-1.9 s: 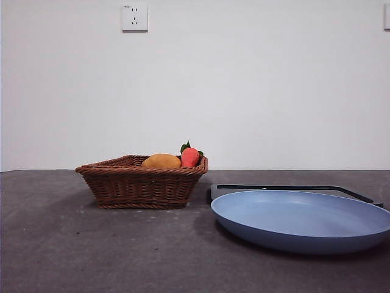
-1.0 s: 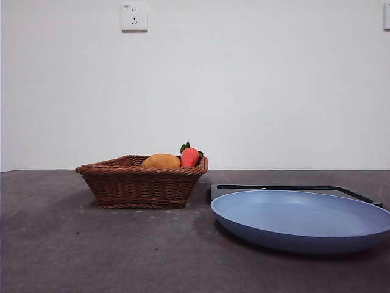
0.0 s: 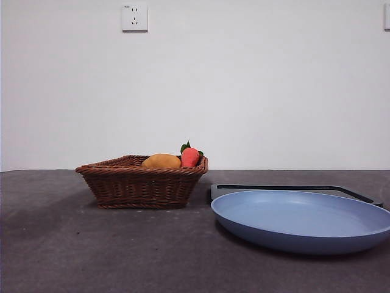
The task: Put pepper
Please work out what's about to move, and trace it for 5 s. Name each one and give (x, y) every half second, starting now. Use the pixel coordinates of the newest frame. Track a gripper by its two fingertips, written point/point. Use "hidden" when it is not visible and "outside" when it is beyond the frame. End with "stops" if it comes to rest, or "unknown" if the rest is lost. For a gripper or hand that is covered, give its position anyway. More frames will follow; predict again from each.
blue plate: (303, 222) (303, 222) (303, 222) (303, 222) (300, 222) (299, 216) (307, 112) (323, 28) (333, 1) (335, 1) (326, 2)
left gripper: outside outside outside outside outside outside (52, 73)/(85, 51) (112, 127)/(144, 120) (136, 166)/(168, 165) (131, 182)/(162, 183) (133, 170)/(156, 173)
right gripper: outside outside (352, 162)/(389, 176) (352, 197)/(386, 209) (360, 218)/(372, 224) (360, 204)/(368, 210) (377, 105)/(384, 111) outside outside outside outside

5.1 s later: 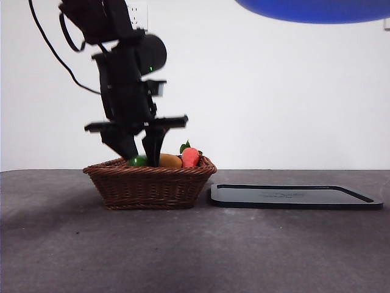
blue plate: (322, 2) (304, 69) (289, 115) (293, 125) (292, 121) (302, 148) (294, 169) (290, 184) (290, 187) stops
green pepper: (140, 164) (177, 95) (273, 85) (278, 118) (282, 111) (295, 144) (288, 167) (286, 181) stops
left gripper: (135, 164)/(154, 167) (167, 95)/(194, 102) (260, 87)/(293, 92) (265, 119)/(295, 121) (266, 91)/(301, 81) outside outside outside outside outside outside
right gripper: outside (375, 63)/(381, 68) (355, 107)/(362, 111) (356, 113)/(363, 117) (359, 111)/(365, 116) (362, 146)/(367, 149) (345, 170)/(351, 172) (344, 154)/(353, 158) (349, 100)/(365, 108) outside outside

